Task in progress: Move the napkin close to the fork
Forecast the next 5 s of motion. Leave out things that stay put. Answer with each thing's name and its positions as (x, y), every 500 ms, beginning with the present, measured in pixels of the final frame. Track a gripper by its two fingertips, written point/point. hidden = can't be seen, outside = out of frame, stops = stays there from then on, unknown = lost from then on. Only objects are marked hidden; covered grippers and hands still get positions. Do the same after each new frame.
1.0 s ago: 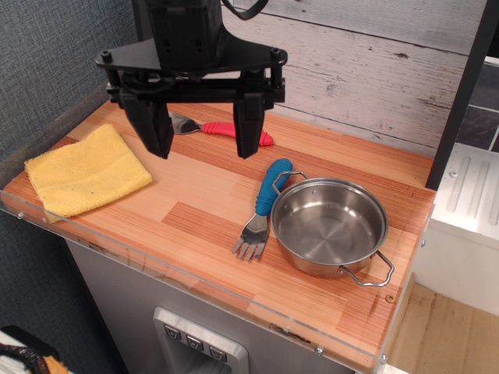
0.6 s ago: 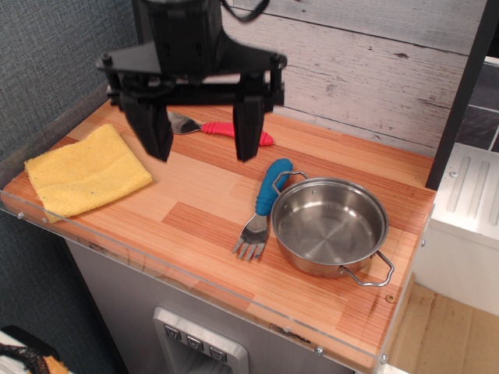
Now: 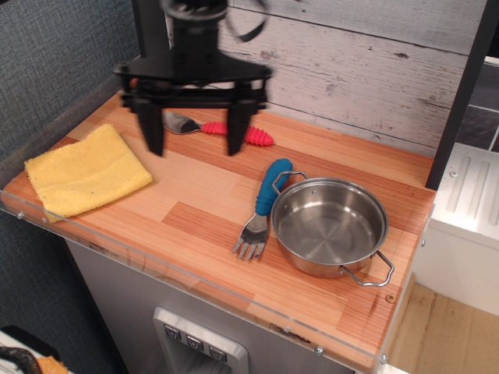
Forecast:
yellow napkin: (86, 172) (86, 172) (86, 172) (86, 172) (86, 172) (88, 174) (91, 177) (111, 182) (137, 188) (156, 191) (170, 194)
black robot gripper: (157, 155)/(233, 154) (128, 152)/(180, 151) (102, 153)/(116, 153) (93, 161)/(104, 162) (84, 168)/(92, 170) (87, 169)/(96, 169) (90, 171)/(100, 171) (109, 176)/(118, 175) (133, 182)/(143, 181) (152, 184)/(162, 183) (165, 186)/(175, 185)

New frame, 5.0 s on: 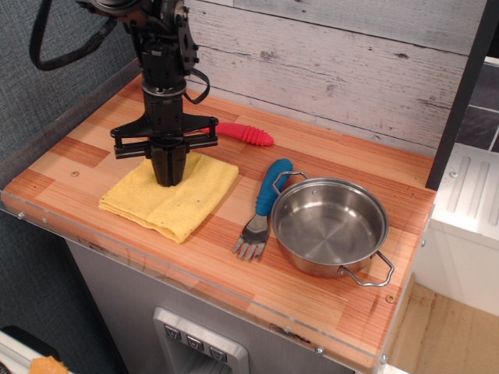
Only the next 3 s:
yellow napkin: (170, 194) (179, 196) (179, 196) (188, 204) (197, 215) stops
black robot gripper: (165, 186)/(175, 185) (174, 188)/(183, 186) (175, 189)/(184, 187) (169, 192)/(199, 186) (161, 195)/(217, 183) (157, 161)/(215, 153) (159, 121)/(222, 118)

